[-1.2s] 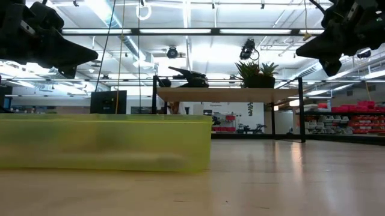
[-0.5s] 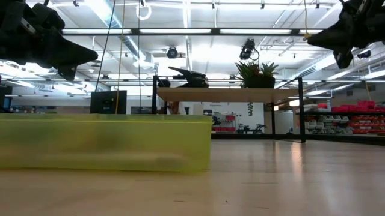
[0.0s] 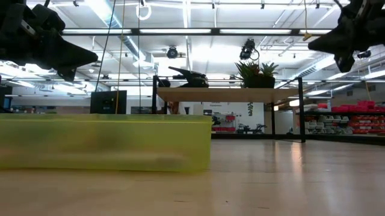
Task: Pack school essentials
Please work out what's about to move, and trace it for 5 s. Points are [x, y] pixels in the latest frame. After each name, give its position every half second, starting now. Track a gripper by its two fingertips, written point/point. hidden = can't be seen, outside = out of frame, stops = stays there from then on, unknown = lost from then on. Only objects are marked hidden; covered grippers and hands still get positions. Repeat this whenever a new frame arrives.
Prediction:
robot's left gripper: [97, 58]/[96, 56] [97, 59]/[96, 57] [97, 58]/[96, 57] [97, 58]/[96, 57] [105, 65]/[104, 65] [104, 53]/[103, 53] [104, 44]/[103, 43] stops
robot's right gripper: [308, 46]/[308, 47] [302, 66]/[302, 68] [299, 67]/[299, 69] [299, 68]/[299, 69] [297, 72]/[297, 73] [301, 67]/[300, 67] [303, 55]/[302, 56] stops

